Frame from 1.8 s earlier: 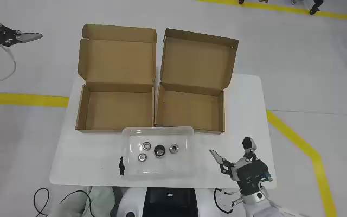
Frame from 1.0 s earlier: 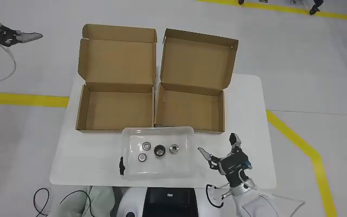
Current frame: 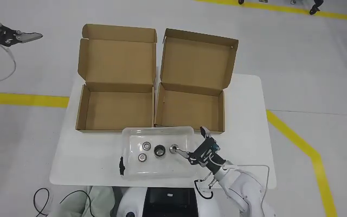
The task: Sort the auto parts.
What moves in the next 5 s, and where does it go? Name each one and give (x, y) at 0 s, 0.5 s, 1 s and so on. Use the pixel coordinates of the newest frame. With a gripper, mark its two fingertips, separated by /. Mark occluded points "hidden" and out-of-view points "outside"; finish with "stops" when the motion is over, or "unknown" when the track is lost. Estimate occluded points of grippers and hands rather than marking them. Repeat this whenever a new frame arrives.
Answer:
dark hollow metal sleeve: (159, 151) (159, 151) (159, 151) (159, 151) (159, 151) (159, 151) (158, 150) (151, 144) (142, 132) (140, 116) (141, 101)
robot's right gripper: (175, 153)/(201, 127) (168, 158)/(190, 128) (154, 167)/(165, 131) (155, 165)/(161, 135) (158, 165)/(163, 139) (156, 166)/(160, 141) (157, 158)/(158, 146) (149, 153)/(152, 140) (136, 141)/(141, 127) (126, 125)/(131, 108) (132, 107)/(139, 87)

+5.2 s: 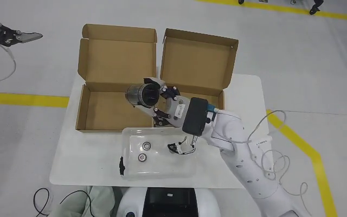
dark hollow metal sleeve: (142, 95) (157, 87) (165, 91) (172, 100) (175, 103) (176, 106) (175, 107) stops
robot's right gripper: (135, 108)/(143, 86) (148, 98)/(158, 77) (155, 99)/(165, 83) (162, 106)/(171, 95) (170, 109)/(179, 100) (166, 109)/(174, 101) (166, 108)/(174, 101) (165, 108)/(174, 101) (162, 111)/(177, 98) (152, 121)/(168, 100) (148, 147)/(160, 121)

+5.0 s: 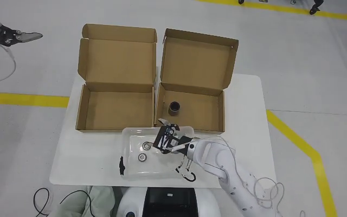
silver metal cylinder: (174, 149) hidden hidden hidden hidden (174, 149) (172, 148) (170, 148) (156, 151) (143, 144) (127, 131)
robot's right gripper: (148, 147)/(160, 121) (147, 150)/(157, 125) (147, 152)/(158, 124) (159, 165)/(166, 138) (168, 164)/(176, 141) (170, 161)/(177, 141) (170, 158)/(175, 144) (167, 152)/(169, 148) (153, 156)/(155, 150) (140, 150)/(141, 143) (123, 139)/(124, 131)

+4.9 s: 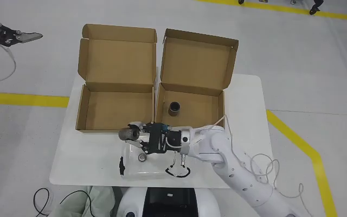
silver metal cylinder: (129, 134) (121, 118) (125, 94) (133, 96) (151, 99) (169, 103) (185, 107) (190, 109) stops
robot's right gripper: (126, 140)/(127, 133) (119, 127)/(120, 117) (121, 103)/(123, 90) (132, 106)/(135, 94) (146, 106)/(149, 99) (169, 107)/(173, 102) (185, 109)/(189, 106) (185, 112)/(188, 109) (185, 111)/(188, 108) (181, 114)/(190, 106) (177, 109)/(188, 99)

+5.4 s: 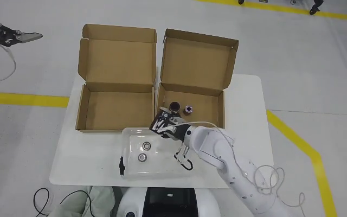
small roller bearing: (146, 146) hidden hidden hidden hidden hidden hidden (146, 146) (145, 146) (142, 145) (134, 139)
robot's right gripper: (151, 128)/(161, 111) (136, 152)/(144, 131) (136, 156)/(148, 126) (134, 161)/(145, 132) (139, 162)/(148, 142) (145, 158)/(151, 143) (147, 155)/(152, 141) (144, 154)/(148, 140) (143, 149)/(144, 145) (138, 145)/(139, 142) (128, 146)/(130, 142)

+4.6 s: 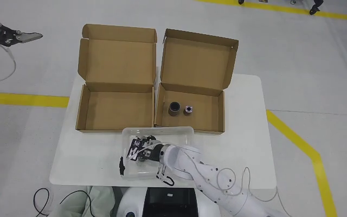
small roller bearing: (141, 145) (133, 138) (125, 127) (117, 112) (108, 97) (103, 84) (112, 80) (126, 88) (129, 98) (130, 104) hidden
robot's right gripper: (136, 146)/(137, 142) (128, 145)/(129, 140) (120, 134)/(121, 129) (113, 115)/(115, 109) (100, 98)/(102, 92) (95, 91)/(97, 84) (106, 87)/(108, 79) (122, 94)/(124, 89) (124, 105)/(126, 101) (125, 111)/(126, 107) (122, 117)/(124, 114)

